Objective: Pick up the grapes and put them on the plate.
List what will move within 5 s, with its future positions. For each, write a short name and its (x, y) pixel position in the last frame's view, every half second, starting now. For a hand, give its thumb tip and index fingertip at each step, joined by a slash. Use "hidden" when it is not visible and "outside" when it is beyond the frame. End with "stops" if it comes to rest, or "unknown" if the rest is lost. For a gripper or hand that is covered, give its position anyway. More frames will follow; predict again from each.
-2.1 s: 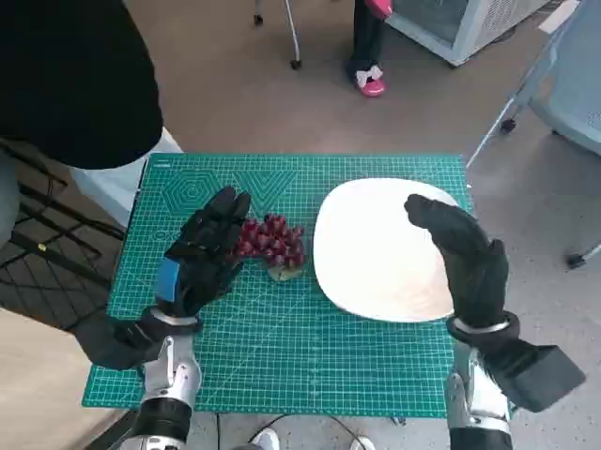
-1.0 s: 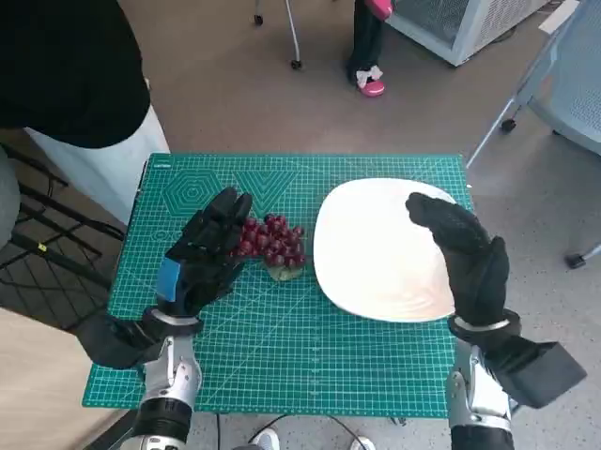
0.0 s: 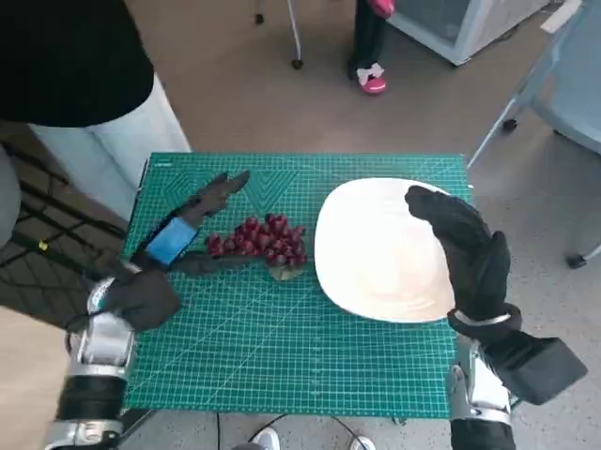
left robot hand: (260, 259)/(247, 174) (266, 262)/(274, 183) (273, 264)/(286, 193) (278, 265)/(291, 200) (278, 266)/(290, 207) (277, 267)/(289, 213) (277, 265)/(289, 215) (278, 262)/(290, 214) (277, 258)/(289, 211) stops
right robot hand: (500, 233)/(409, 192) (496, 233)/(408, 193) (498, 234)/(410, 193) (500, 237)/(412, 196) (504, 238)/(415, 197) (507, 239)/(418, 198) (508, 238)/(420, 197) (507, 238)/(420, 197) (510, 235)/(422, 195) stops

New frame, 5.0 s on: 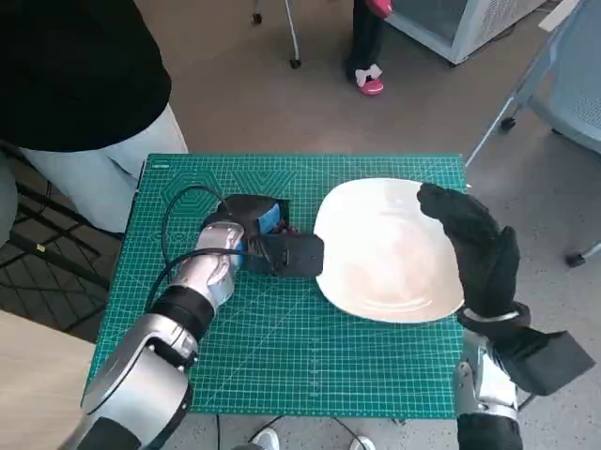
bunch of red grapes: (264, 243) (271, 225) (280, 203) (290, 186) (315, 197) (359, 207) (387, 222) (392, 235) (388, 241) (385, 248) (384, 250)
left robot hand: (274, 258)/(286, 212) (280, 240)/(293, 188) (288, 220)/(305, 161) (298, 205)/(319, 140) (322, 216)/(343, 152) (365, 227)/(389, 162) (396, 242)/(423, 178) (405, 252)/(433, 187) (406, 254)/(438, 185) (408, 257)/(442, 184) (404, 247)/(442, 172)
right robot hand: (509, 229)/(421, 190) (513, 229)/(425, 190) (517, 228)/(428, 189) (519, 227)/(430, 188) (530, 228)/(439, 186) (544, 233)/(450, 187) (561, 246)/(465, 194) (567, 253)/(471, 197) (564, 252)/(469, 197) (561, 251)/(468, 198) (557, 249)/(465, 196)

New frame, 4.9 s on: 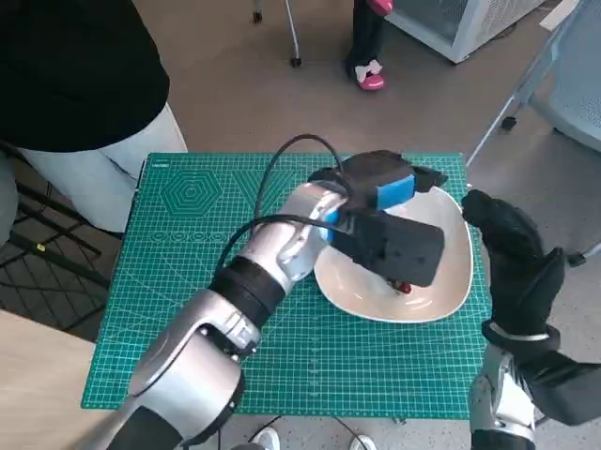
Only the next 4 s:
left robot hand: (407, 253)/(446, 178) (395, 224)/(428, 146) (323, 195)/(322, 117) (260, 216)/(259, 152) (253, 233)/(254, 168) (253, 237)/(255, 172) (254, 241)/(256, 176) stops
right robot hand: (558, 249)/(466, 197) (555, 247)/(462, 194) (552, 246)/(456, 192) (545, 244)/(452, 192) (539, 242)/(446, 192) (537, 240)/(444, 191) stops

